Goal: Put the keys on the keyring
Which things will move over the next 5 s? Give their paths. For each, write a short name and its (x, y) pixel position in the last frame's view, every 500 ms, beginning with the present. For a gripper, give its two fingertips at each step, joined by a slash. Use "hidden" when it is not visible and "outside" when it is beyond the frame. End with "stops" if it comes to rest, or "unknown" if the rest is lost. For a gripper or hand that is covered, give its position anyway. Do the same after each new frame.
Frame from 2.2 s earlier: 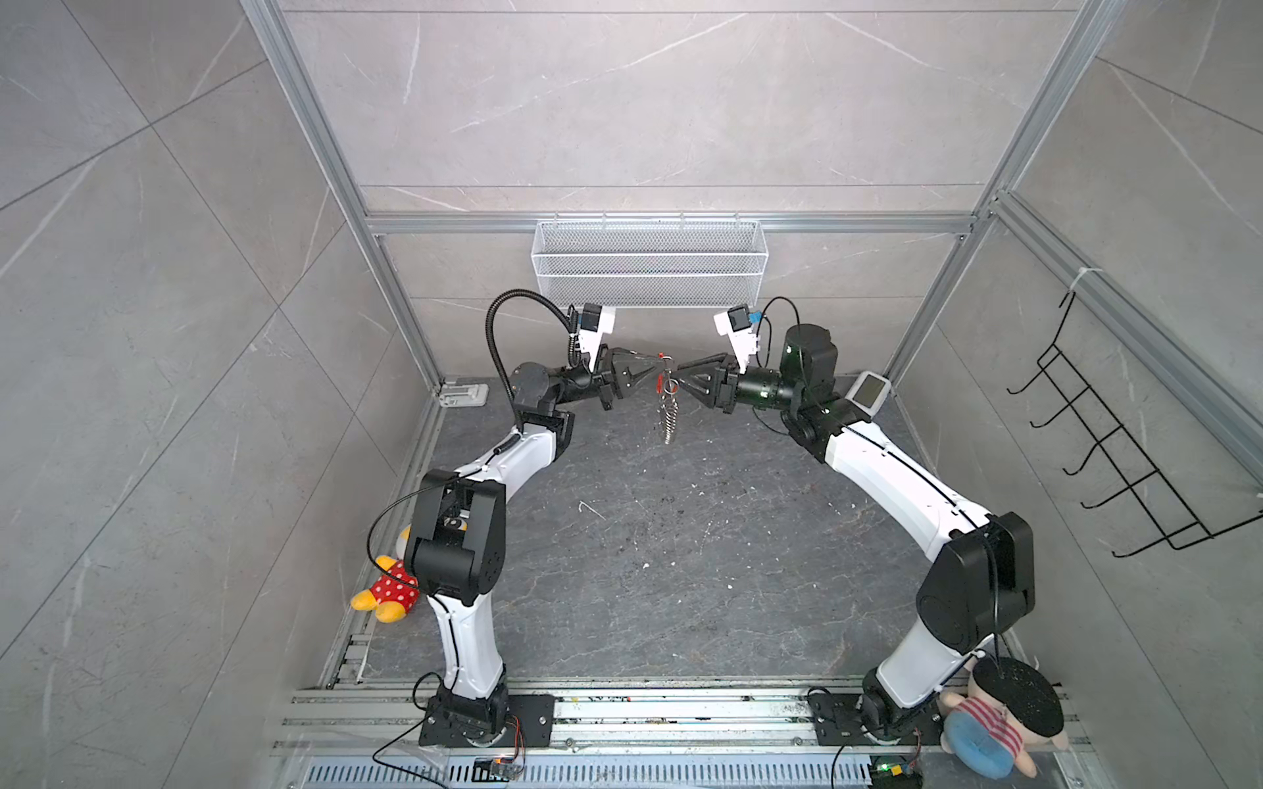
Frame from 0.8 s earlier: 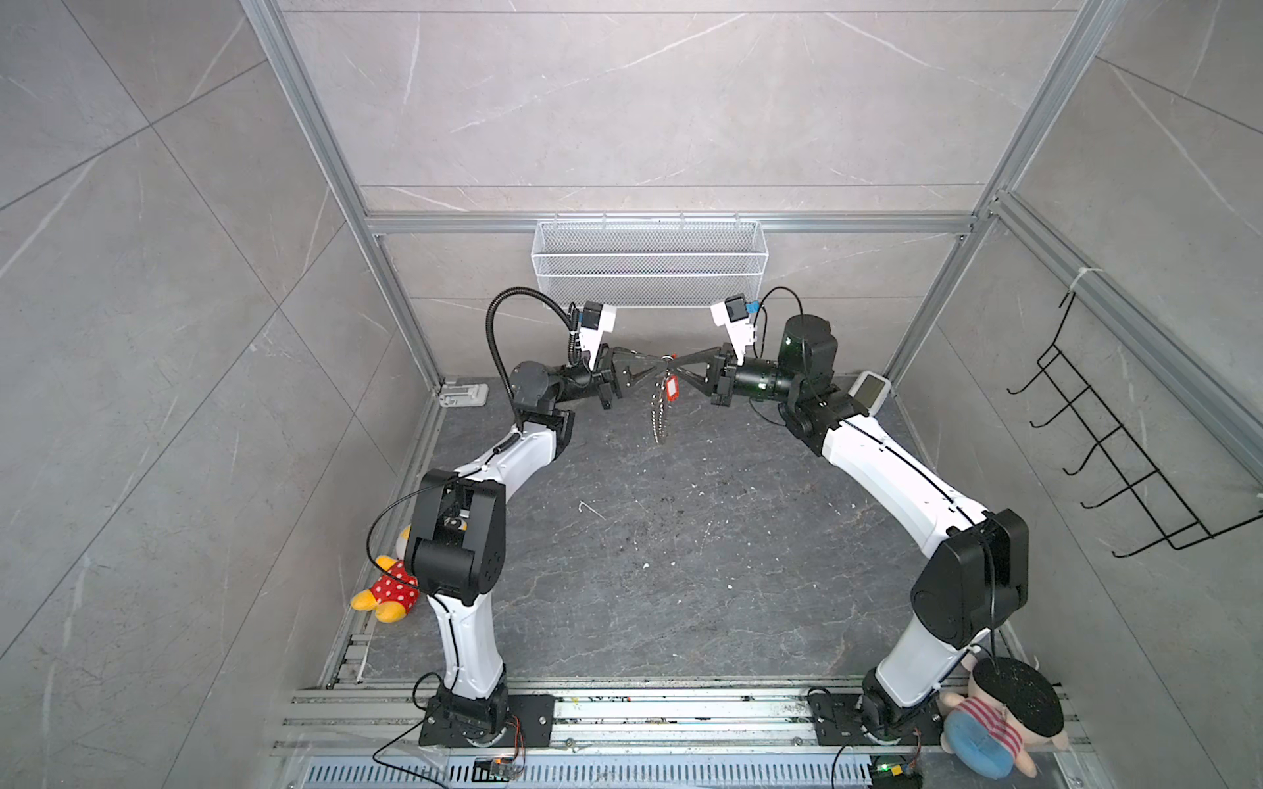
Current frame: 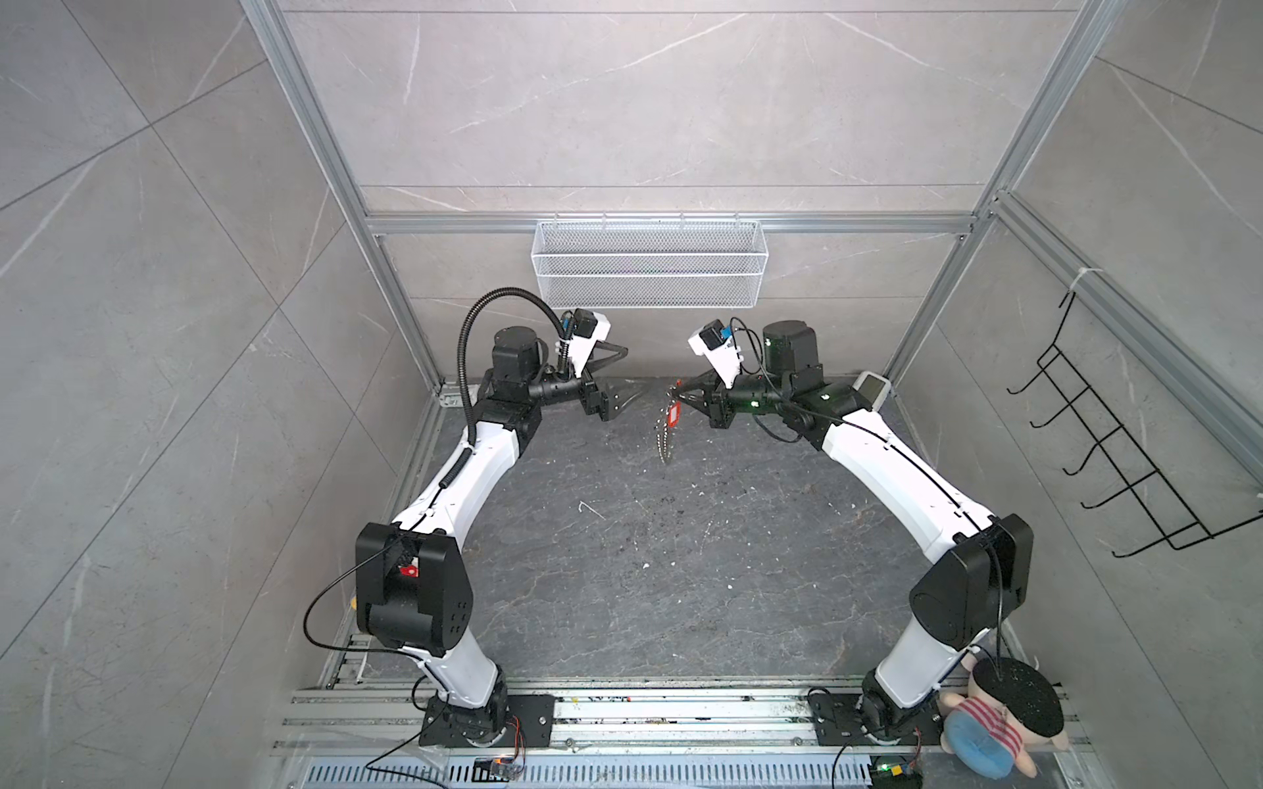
large metal keyring with red handle: (665, 424) (664, 425) (663, 426) (655, 432) (657, 428) (653, 425) (649, 426) (648, 421) (648, 410) (641, 398) (634, 387)
key with red tag: (673, 410) (667, 413) (661, 415) (655, 416) (655, 418) (655, 413) (655, 409) (654, 395) (652, 375) (654, 367) (657, 359)
robot's left gripper: (626, 353)/(646, 384) (592, 365)/(604, 369) (633, 375)/(637, 382) (648, 387)/(649, 394) (640, 381)/(643, 390) (648, 385)/(649, 393) (650, 390)/(651, 395) (651, 389)/(651, 389) (647, 373)/(647, 373) (647, 363)/(647, 363) (648, 361)/(648, 361)
robot's right gripper: (674, 393)/(674, 393) (669, 392)/(669, 392) (660, 396)/(660, 396) (657, 397)/(657, 397) (655, 398)/(655, 398) (655, 395)/(655, 395) (653, 391)/(653, 391) (651, 389)/(653, 386) (664, 404)/(671, 394) (654, 379)/(661, 368) (638, 382)/(638, 382)

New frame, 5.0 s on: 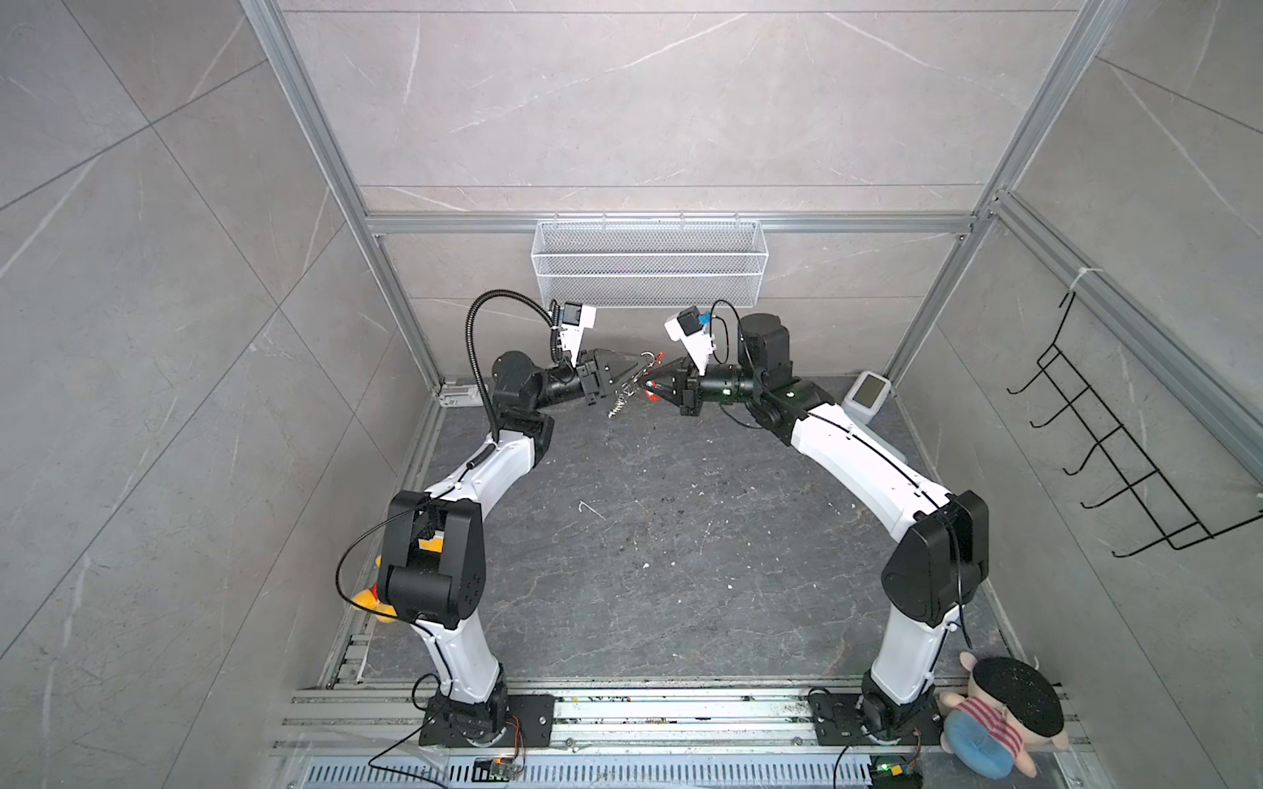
large metal keyring with red handle: (634, 387) (654, 400) (653, 398) (655, 402) (661, 406) (674, 411) (662, 440) (652, 464) (652, 472) stops
key with red tag: (657, 359) (665, 363) (657, 363) (656, 375) (664, 380) (681, 380) (673, 413) (659, 432) (651, 443) (645, 452) (645, 452)
robot's left gripper: (648, 361)/(648, 361) (651, 364)/(651, 364) (654, 366)/(654, 366) (655, 366)/(655, 366) (655, 370)/(655, 370) (637, 402)/(649, 407) (609, 419)/(627, 423) (606, 427)/(624, 430) (588, 427)/(626, 432) (530, 461)/(576, 457) (498, 478)/(545, 478)
robot's right gripper: (638, 382)/(638, 382) (653, 384)/(653, 384) (671, 372)/(671, 372) (667, 381)/(667, 381) (670, 379)/(670, 378) (677, 386)/(678, 386) (675, 420)/(675, 420) (654, 430)/(654, 430) (651, 434)/(663, 434) (783, 443)/(818, 445) (822, 481)/(862, 489)

